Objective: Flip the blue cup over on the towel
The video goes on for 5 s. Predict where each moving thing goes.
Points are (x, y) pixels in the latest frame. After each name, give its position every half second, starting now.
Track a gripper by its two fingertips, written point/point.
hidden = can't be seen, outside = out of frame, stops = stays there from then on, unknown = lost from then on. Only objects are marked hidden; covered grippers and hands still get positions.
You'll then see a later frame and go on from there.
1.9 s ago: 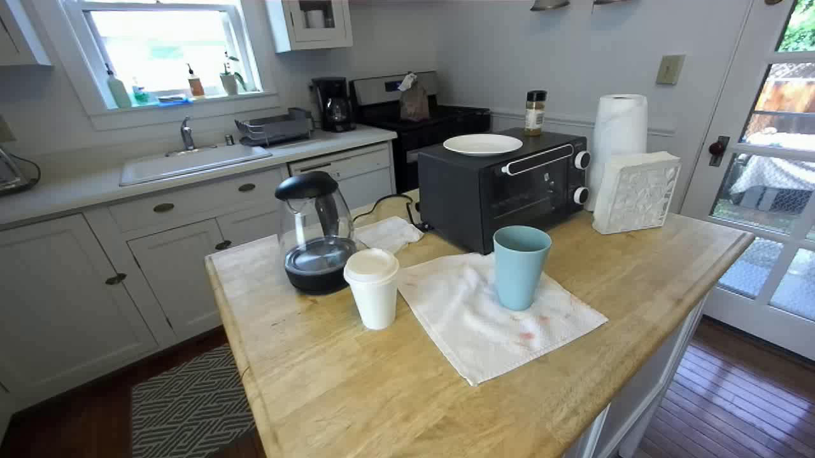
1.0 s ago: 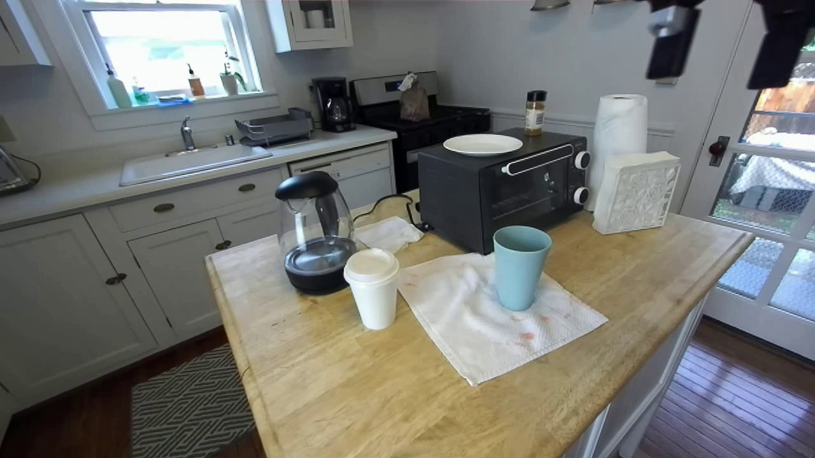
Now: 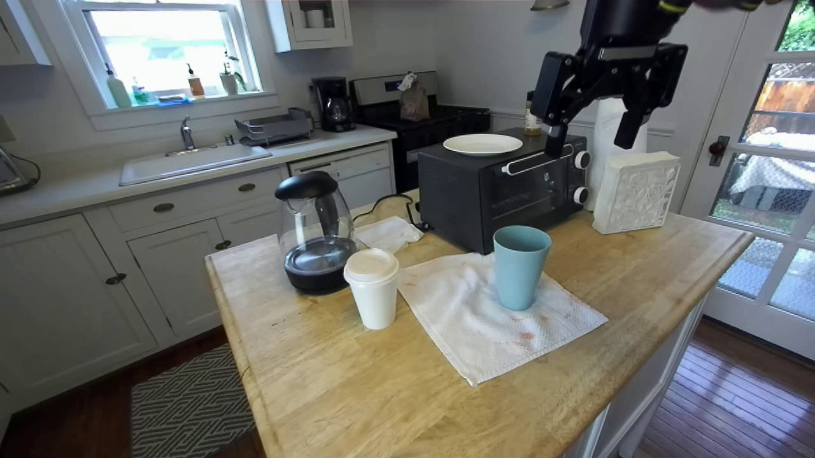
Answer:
blue cup: (520, 267) (520, 267) (520, 267) (520, 267) (520, 267) (531, 266) (552, 270) (561, 273) (565, 276) stops
gripper: (620, 146)/(556, 155) (604, 170)/(550, 187) (599, 177)/(548, 193) (593, 211)/(547, 225) (585, 236)/(538, 246) (608, 237)/(559, 250) (634, 241)/(584, 259) (651, 242)/(600, 264) (669, 239)/(620, 267) (678, 246)/(630, 276) (685, 248)/(637, 277)

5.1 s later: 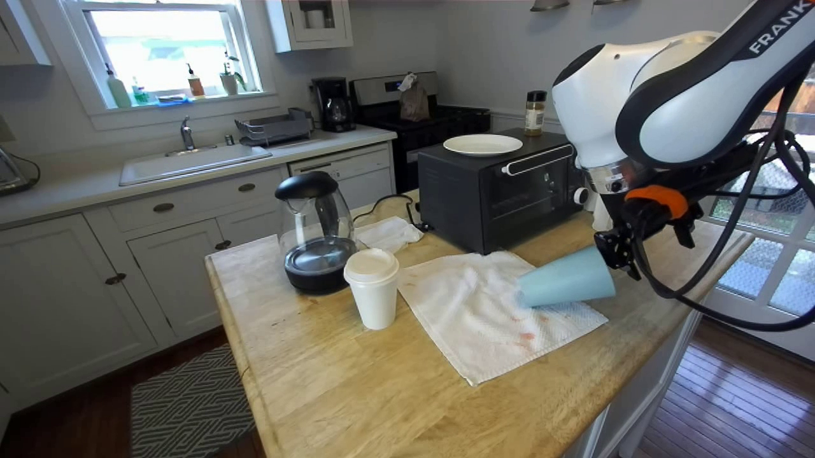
gripper: (684, 246)/(636, 275) (679, 237)/(631, 266) (691, 237)/(642, 267) (670, 228)/(623, 256) (622, 221)/(586, 245) (591, 237)/(570, 265) (568, 249)/(559, 280) (566, 256)/(564, 289) (573, 264)/(576, 297) (576, 269)/(580, 303) (577, 272)/(580, 301)

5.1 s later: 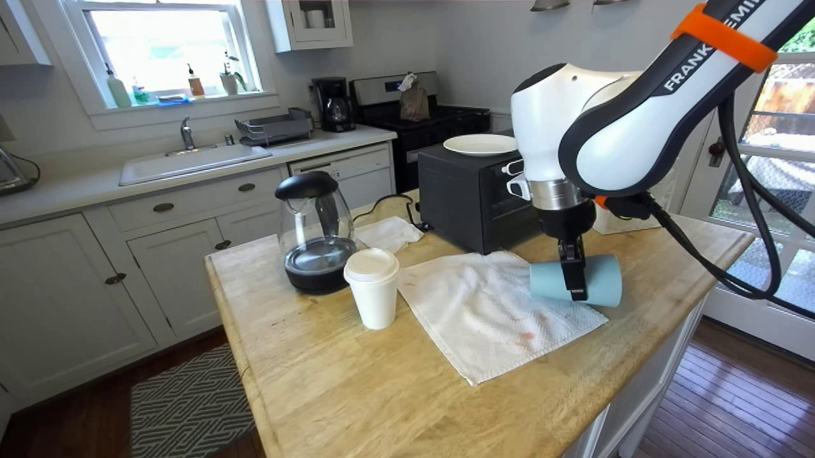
blue cup: (578, 280) (575, 257) (557, 258) (542, 252) (542, 244) (543, 247) (538, 250) hidden hidden hidden (525, 268)
gripper: (577, 268)/(579, 297) (579, 244)/(571, 271) (579, 249)/(554, 273) (554, 249)/(518, 265) (563, 235)/(522, 245) (565, 251)/(520, 254) (560, 258)/(516, 255) (546, 254)/(503, 248) (542, 254)/(499, 248) (548, 258)/(499, 252) (548, 251)/(500, 245)

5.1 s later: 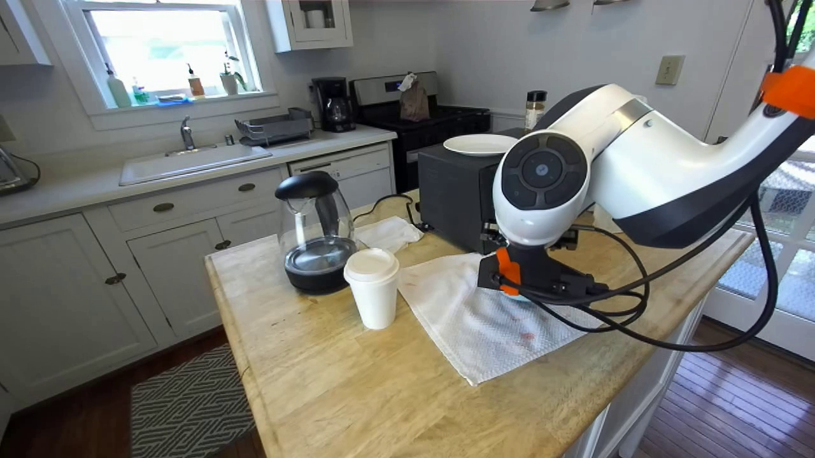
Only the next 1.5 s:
gripper: (548, 246)/(499, 240) (553, 221)/(501, 217) (569, 187)/(513, 189) (588, 179)/(530, 188)

